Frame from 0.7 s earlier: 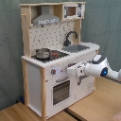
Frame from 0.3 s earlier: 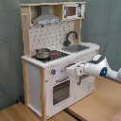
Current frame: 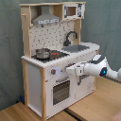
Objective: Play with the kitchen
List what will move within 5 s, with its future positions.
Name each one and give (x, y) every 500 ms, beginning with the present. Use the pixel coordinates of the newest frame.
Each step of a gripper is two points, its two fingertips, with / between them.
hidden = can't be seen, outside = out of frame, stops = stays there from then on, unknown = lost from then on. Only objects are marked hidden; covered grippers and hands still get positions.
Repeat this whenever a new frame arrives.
gripper: (69, 66)/(70, 66) (70, 65)/(70, 65) (70, 65)/(70, 65) (70, 65)/(70, 65) (70, 65)/(70, 65) (70, 65)/(70, 65) (70, 65)/(70, 65) (70, 65)/(70, 65) (70, 65)/(70, 65) (68, 62)/(70, 70) (65, 62)/(67, 70)

